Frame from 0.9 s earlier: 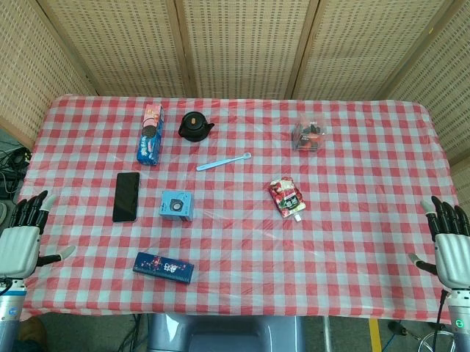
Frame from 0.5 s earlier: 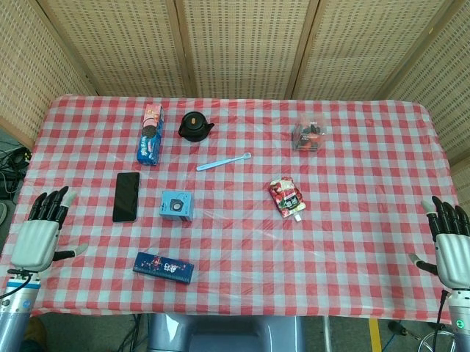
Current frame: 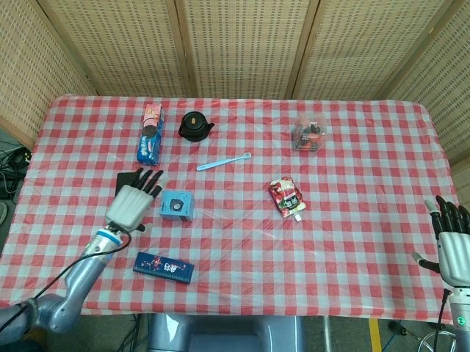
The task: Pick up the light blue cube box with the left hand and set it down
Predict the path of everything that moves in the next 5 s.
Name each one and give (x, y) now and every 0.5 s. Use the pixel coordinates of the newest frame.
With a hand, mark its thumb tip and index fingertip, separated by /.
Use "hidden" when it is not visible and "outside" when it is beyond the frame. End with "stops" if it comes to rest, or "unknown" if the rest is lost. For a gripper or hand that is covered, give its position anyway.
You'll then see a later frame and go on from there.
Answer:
light blue cube box: (177, 205) (177, 205) (177, 205) (179, 204) (190, 196) (191, 191) (189, 199) (188, 206) stops
left robot hand: (151, 230)/(167, 178) (176, 222)/(198, 182) (178, 221)/(200, 180) (179, 219)/(197, 185) (190, 209)/(195, 175) (188, 202)/(188, 170) (187, 209)/(186, 174) (181, 217)/(181, 173) (173, 221)/(182, 173) (177, 224)/(200, 183) (184, 225)/(210, 190)

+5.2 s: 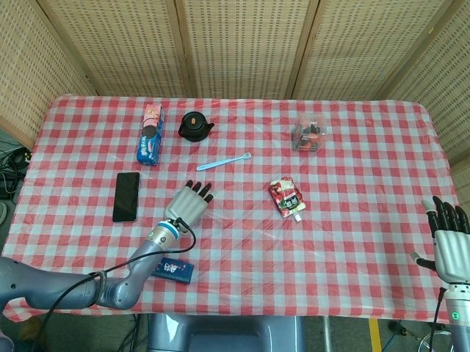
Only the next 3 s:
light blue cube box: (186, 209) (186, 209) (188, 206) (188, 198) (186, 205) (184, 208) (184, 208)
left robot hand: (187, 227)/(213, 194) (186, 223)/(206, 199) (190, 220)/(205, 191) (191, 207)/(191, 179) (185, 212)/(184, 186) (178, 216)/(175, 165) (134, 214)/(123, 161)

